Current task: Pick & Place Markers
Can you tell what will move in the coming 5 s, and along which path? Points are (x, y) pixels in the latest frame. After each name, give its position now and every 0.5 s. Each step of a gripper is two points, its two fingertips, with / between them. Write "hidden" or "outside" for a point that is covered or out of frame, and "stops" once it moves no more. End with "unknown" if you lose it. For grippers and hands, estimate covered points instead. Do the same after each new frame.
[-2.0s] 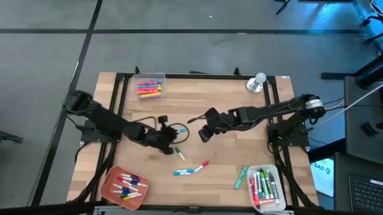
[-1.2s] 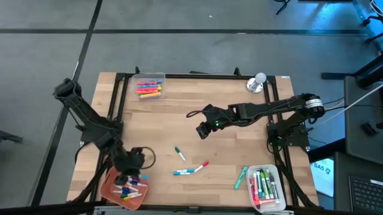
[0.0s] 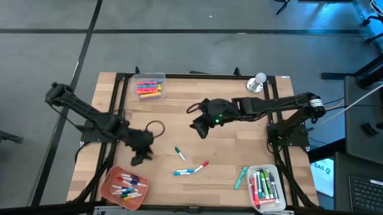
white marker with green cap: (180, 154) (180, 154) (179, 153) (169, 150) (138, 165) (127, 177) (119, 188) stops
white marker with red cap: (202, 167) (202, 167) (202, 167) (202, 167) (202, 167) (202, 167) (202, 167) (202, 167) (202, 167) (200, 164) (193, 152)
robot's left gripper: (152, 156)/(151, 160) (182, 146)/(180, 151) (182, 151)/(180, 155) (174, 144)/(173, 145) (134, 165)/(134, 167) (124, 184)/(123, 186) (136, 177)/(135, 182) (170, 138)/(171, 144) (166, 133)/(168, 139) (164, 127)/(165, 133) (163, 128)/(165, 134)
robot's right gripper: (190, 127)/(193, 123) (210, 146)/(212, 140) (205, 153)/(206, 146) (201, 143)/(203, 137) (194, 136)/(196, 130) (194, 137)/(196, 132) (211, 148)/(213, 142) (226, 156)/(228, 150) (210, 168)/(208, 162) (204, 168)/(202, 162) (201, 158)/(200, 156)

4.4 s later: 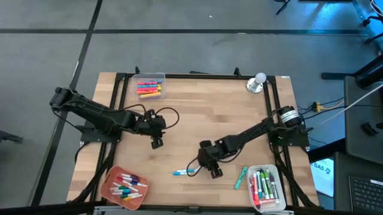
white marker with red cap: (202, 167) (194, 154) (187, 142) (174, 121) (166, 115) (165, 118) (162, 126) (148, 146) (119, 177) (116, 178) (114, 179)
white marker with blue cap: (186, 171) (183, 168) (180, 165) stops
robot's left gripper: (164, 127)/(165, 133) (163, 128)/(165, 134) (163, 128)/(165, 134) (161, 115)/(164, 119) (164, 105)/(167, 110) (167, 114)/(168, 115) (164, 124)/(164, 125) (151, 150)/(151, 151) (128, 176)/(128, 177) (121, 180)/(122, 183) (127, 170)/(128, 173)
robot's right gripper: (205, 167)/(203, 161) (202, 159)/(201, 158) (192, 146)/(192, 144) (172, 121)/(173, 120) (167, 117)/(167, 115) (166, 117)/(166, 116) (166, 119)/(166, 117) (168, 122)/(168, 121) (172, 130)/(172, 129) (184, 143)/(184, 142) (187, 151)/(187, 146)

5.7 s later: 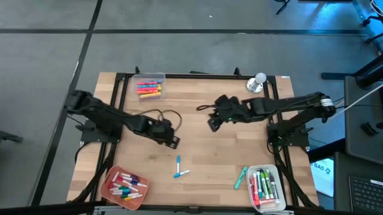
white marker with blue cap: (178, 164) (176, 167) (174, 170) (173, 171) hidden (170, 169) hidden (132, 196) stops
robot's left gripper: (169, 140)/(173, 142) (180, 158)/(184, 159) (177, 159)/(181, 160) (175, 166)/(178, 169) (173, 166)/(176, 171) (165, 160)/(165, 161) (137, 176)/(137, 179) (144, 177)/(144, 183) (181, 159)/(183, 164) (188, 165)/(191, 172) (180, 170)/(182, 176)
robot's right gripper: (208, 116)/(212, 111) (215, 115)/(219, 110) (215, 119)/(219, 113) (215, 117)/(219, 112) (214, 116)/(218, 110) (214, 117)/(218, 112) (207, 117)/(211, 112) (206, 116)/(210, 111) (206, 117)/(209, 112) (207, 116)/(210, 111) (207, 112)/(210, 106)

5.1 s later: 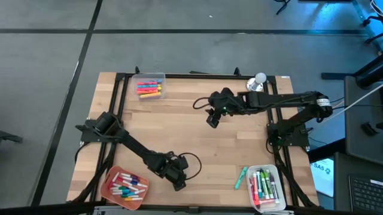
robot's left gripper: (179, 170)/(182, 176) (177, 160)/(177, 161) (174, 131)/(175, 132) (143, 154)/(144, 156) (129, 181)/(130, 184) (145, 164)/(148, 170) (174, 113)/(178, 117) (180, 98)/(183, 103) (175, 102)/(177, 107) (172, 103)/(174, 108) (174, 110)/(176, 115)
robot's right gripper: (206, 110)/(210, 105) (203, 108)/(207, 103) (203, 105)/(207, 101) (201, 117)/(204, 112) (206, 127)/(208, 121) (214, 136)/(213, 130) (221, 144)/(220, 139) (229, 166)/(228, 163) (243, 184)/(238, 176) (238, 182)/(235, 178) (226, 167)/(225, 164)

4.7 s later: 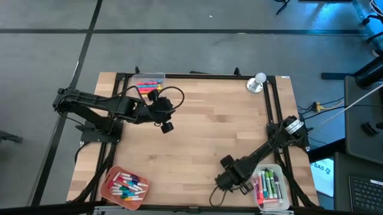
teal highlighter: hidden hidden (180, 124) (178, 118) (170, 102) (152, 81) (152, 85) stops
robot's left gripper: (173, 105)/(175, 110) (174, 110)/(175, 116) (177, 121)/(177, 132) (183, 115)/(184, 124) (171, 105)/(171, 108) (151, 81)/(152, 84) (147, 84)/(150, 88) (141, 70)/(144, 72) (117, 69)/(119, 70) (140, 79)/(140, 79) (138, 76)/(138, 76)
robot's right gripper: (236, 178)/(235, 176) (210, 149)/(210, 146) (180, 127)/(181, 125) (176, 117)/(177, 114) (176, 115)/(178, 111) (178, 117)/(181, 111) (186, 116)/(189, 110) (205, 82)/(206, 81) (230, 66)/(230, 66) (236, 87)/(236, 87) (238, 83)/(238, 83)

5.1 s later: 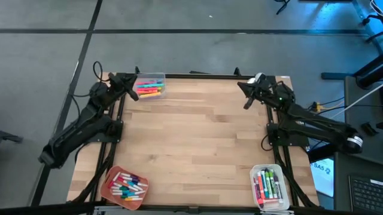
robot's left gripper: (137, 76)/(138, 76) (130, 69)/(130, 69) (132, 75)/(132, 75) (135, 85)/(135, 85) (142, 89)/(142, 89) (150, 103)/(150, 103) (149, 108)/(149, 108) (152, 111)/(152, 111) stops
robot's right gripper: (238, 83)/(238, 83) (243, 79)/(243, 79) (243, 90)/(243, 90) (242, 102)/(242, 102) (240, 104)/(240, 104) (239, 112)/(239, 112) (239, 112)/(239, 112) (240, 109)/(240, 108) stops

